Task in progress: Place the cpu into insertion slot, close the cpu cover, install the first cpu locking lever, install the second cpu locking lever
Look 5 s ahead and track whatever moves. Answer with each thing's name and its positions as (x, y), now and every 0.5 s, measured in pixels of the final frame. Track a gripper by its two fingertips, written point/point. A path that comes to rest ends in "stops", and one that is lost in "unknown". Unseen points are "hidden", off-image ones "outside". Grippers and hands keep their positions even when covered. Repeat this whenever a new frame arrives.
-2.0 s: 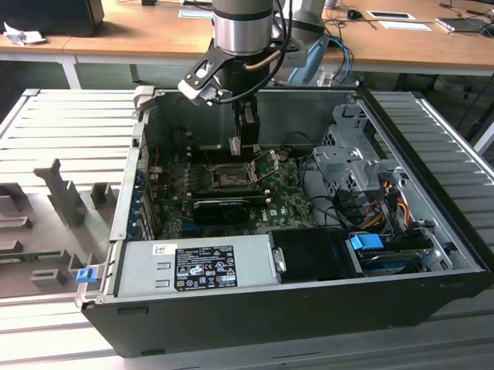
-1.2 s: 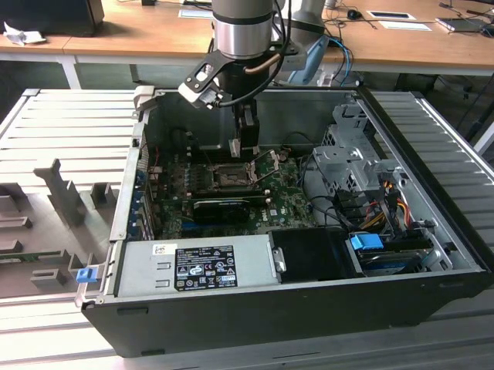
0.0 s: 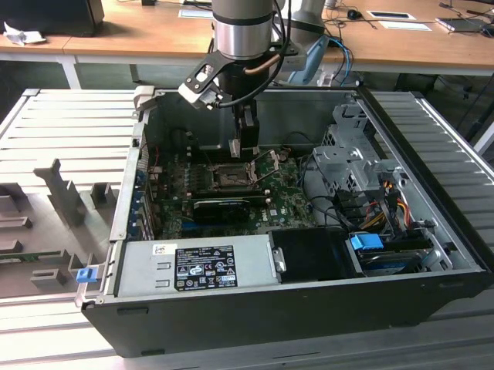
silver CPU chip: (244, 148) (244, 148) (244, 149) (243, 150) (243, 153) (242, 156) (241, 158) (240, 161) (238, 163) (237, 166) (236, 168)
gripper: (247, 160)/(243, 144) (247, 160)/(243, 144) (247, 160)/(243, 144) (246, 163)/(243, 146) (246, 165)/(242, 149) (245, 168)/(241, 152) (244, 171)/(240, 154) (242, 172)/(239, 156) (240, 175)/(237, 160) (238, 177)/(235, 162) (237, 180)/(234, 164)

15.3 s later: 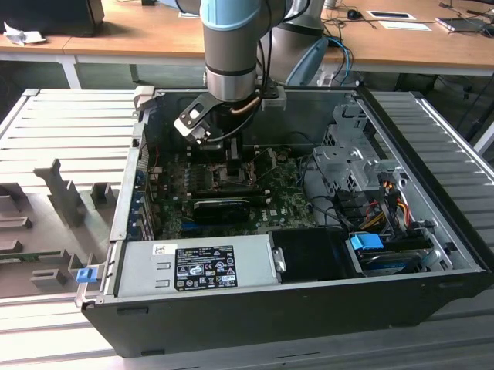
metal CPU socket cover: (264, 166) (264, 166) (264, 166) (264, 166) (264, 166) (264, 166) (264, 166) (264, 166) (264, 166) (261, 166) (252, 163)
gripper: (234, 178)/(233, 172) (234, 174)/(234, 174) (237, 174)/(237, 173) (239, 154)/(239, 154) (254, 154)/(254, 154) (262, 155)/(262, 154) (270, 155)/(270, 155) (284, 156)/(284, 156) (287, 159)/(287, 159) (278, 162)/(278, 161) (266, 162)/(266, 162)

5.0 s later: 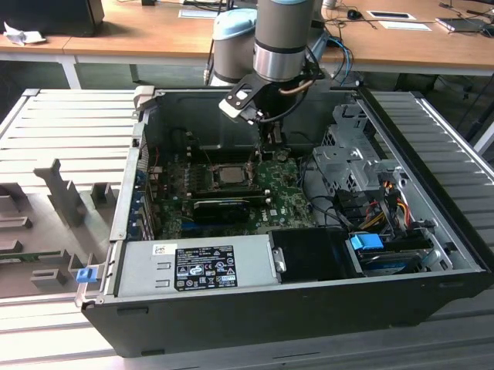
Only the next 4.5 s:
metal CPU socket cover: (252, 163) (238, 171) (232, 174) stops
gripper: (266, 162)/(266, 162) (251, 165)/(251, 164) (241, 168)/(241, 168) (235, 171)/(235, 171) (234, 172)/(234, 171) (233, 171)/(233, 171) (234, 159)/(234, 158) (234, 150)/(234, 150) stops

